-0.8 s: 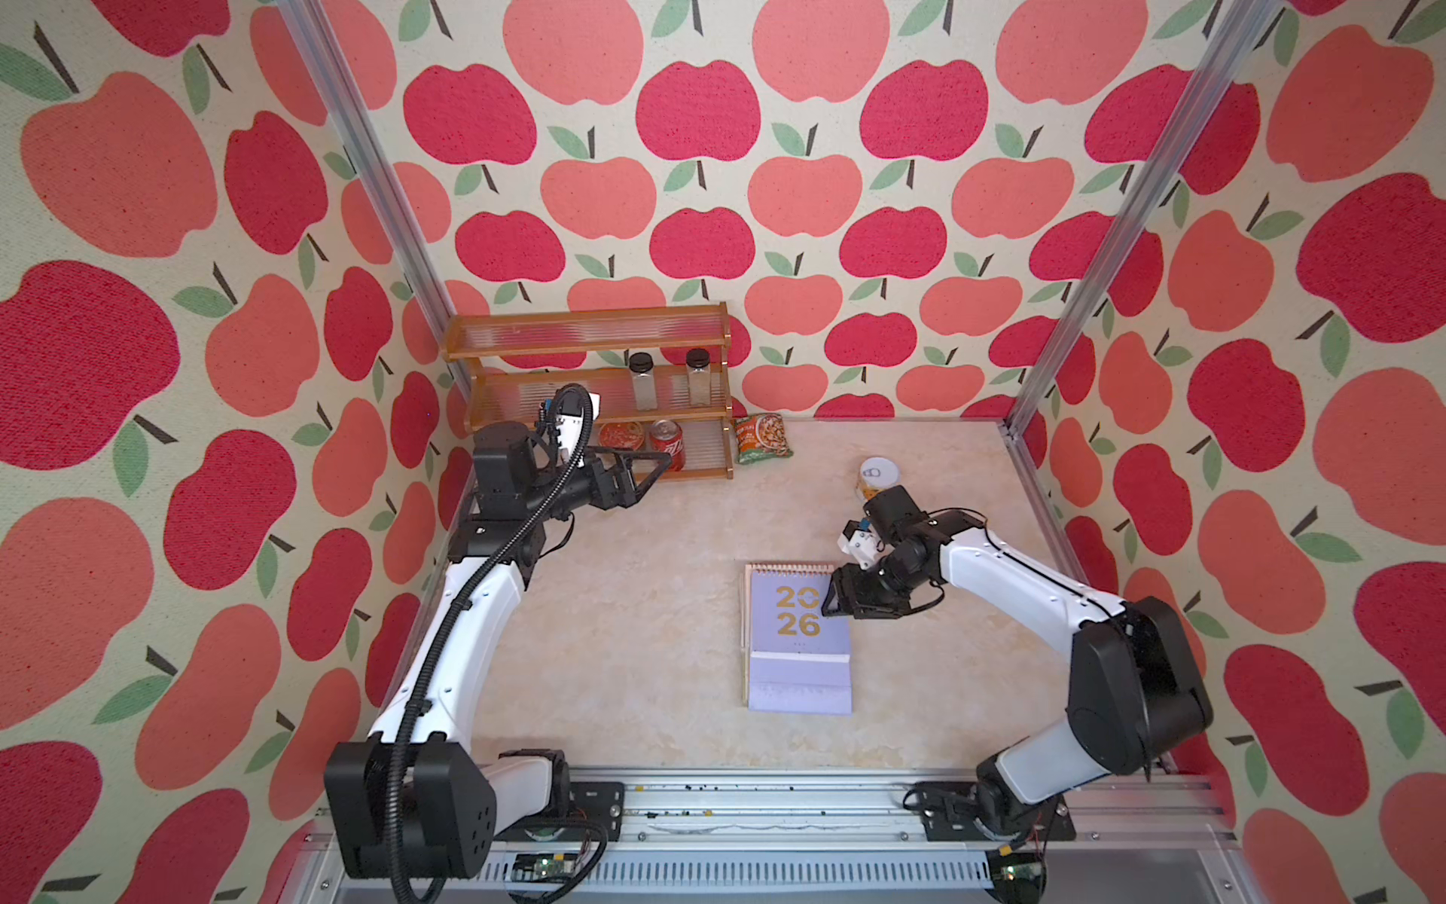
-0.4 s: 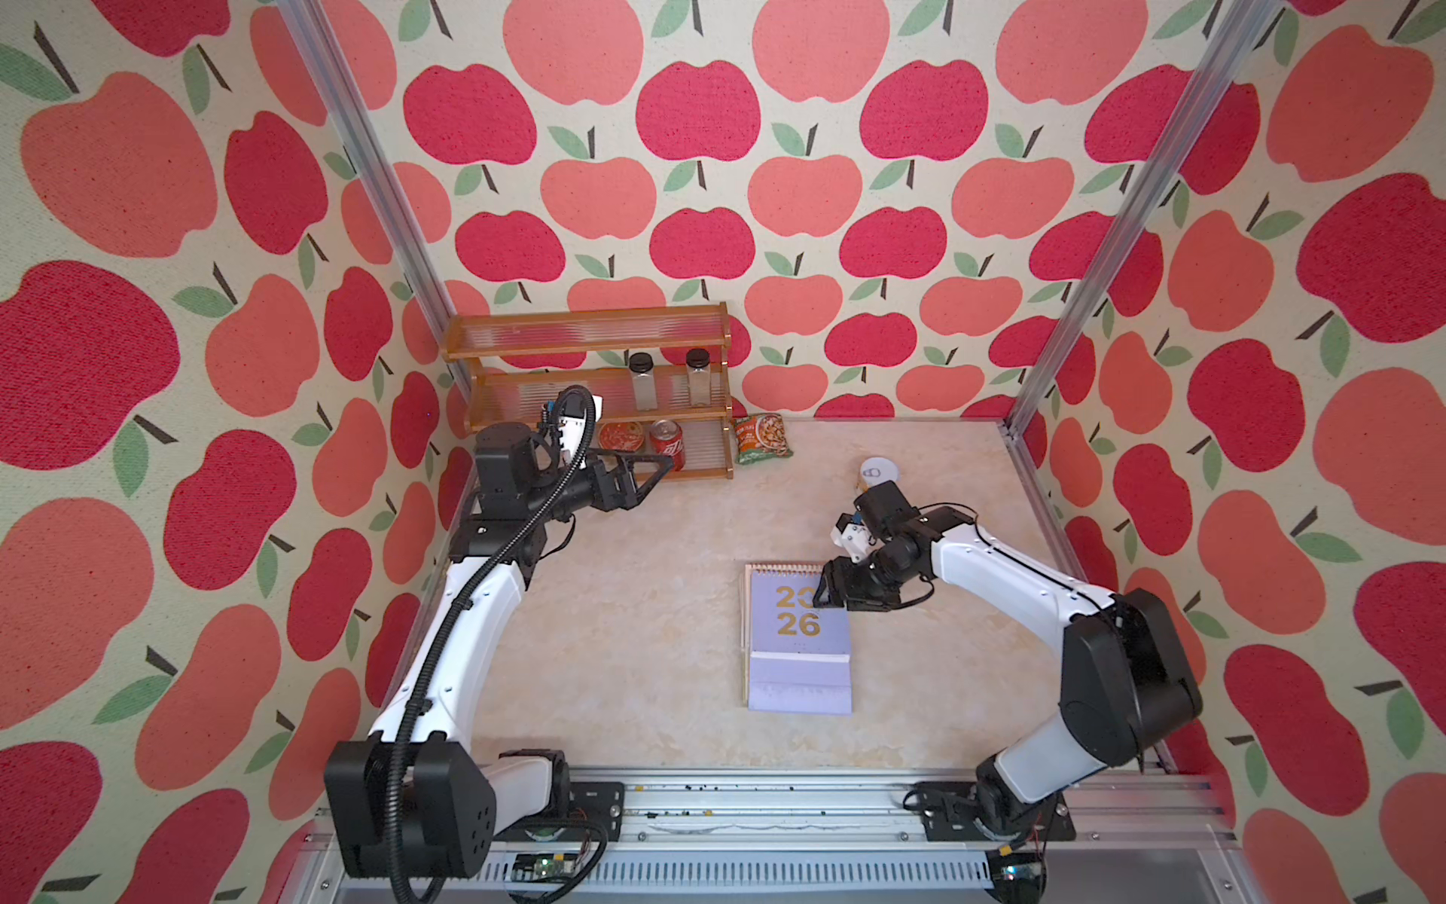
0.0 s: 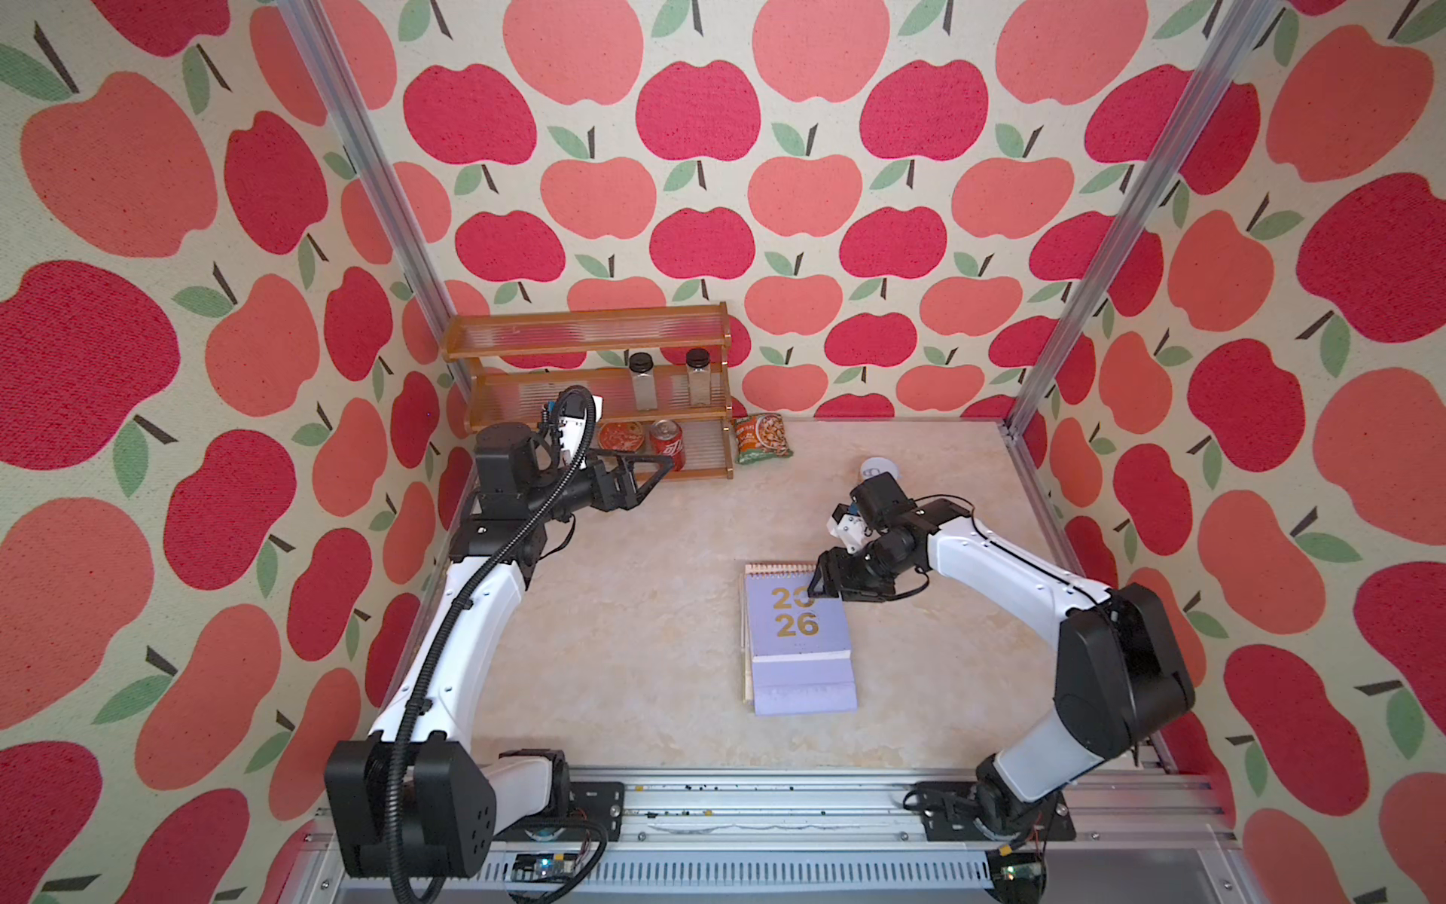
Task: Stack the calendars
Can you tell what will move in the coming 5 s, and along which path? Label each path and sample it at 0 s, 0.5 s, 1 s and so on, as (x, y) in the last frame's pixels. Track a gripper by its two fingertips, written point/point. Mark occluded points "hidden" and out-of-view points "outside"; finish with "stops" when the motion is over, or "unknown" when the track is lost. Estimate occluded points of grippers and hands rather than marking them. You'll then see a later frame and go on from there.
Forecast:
robot's right gripper: (809, 593)/(840, 597) (782, 650)/(824, 612) (780, 730)/(797, 665) (783, 730)/(797, 665) (788, 715)/(798, 650) (787, 632)/(829, 587) (816, 598)/(864, 601) (807, 601)/(855, 609) (794, 598)/(843, 603) (791, 598)/(841, 601) (796, 611)/(848, 614)

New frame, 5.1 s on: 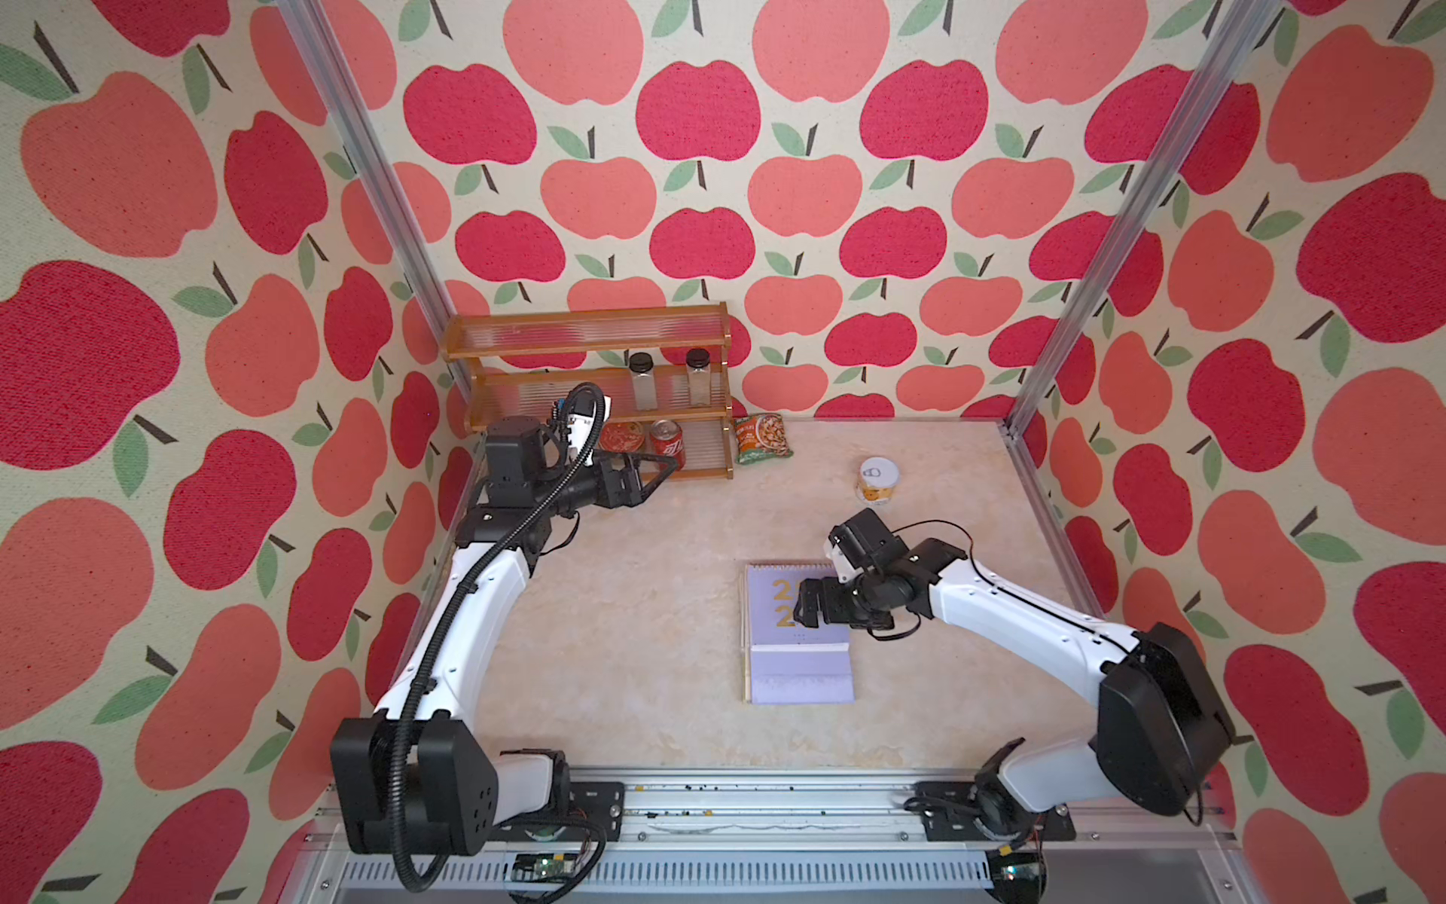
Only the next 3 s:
robot's left gripper: (639, 459)/(673, 463) (640, 459)/(674, 463) (641, 459)/(675, 463) (641, 459)/(675, 463) (625, 457)/(666, 460) (540, 529)/(597, 521) (523, 529)/(579, 519)
robot's right gripper: (796, 615)/(848, 618) (793, 617)/(846, 621) (792, 618)/(844, 622) (790, 621)/(842, 624) (816, 587)/(869, 588) (930, 546)/(988, 552) (922, 552)/(975, 553)

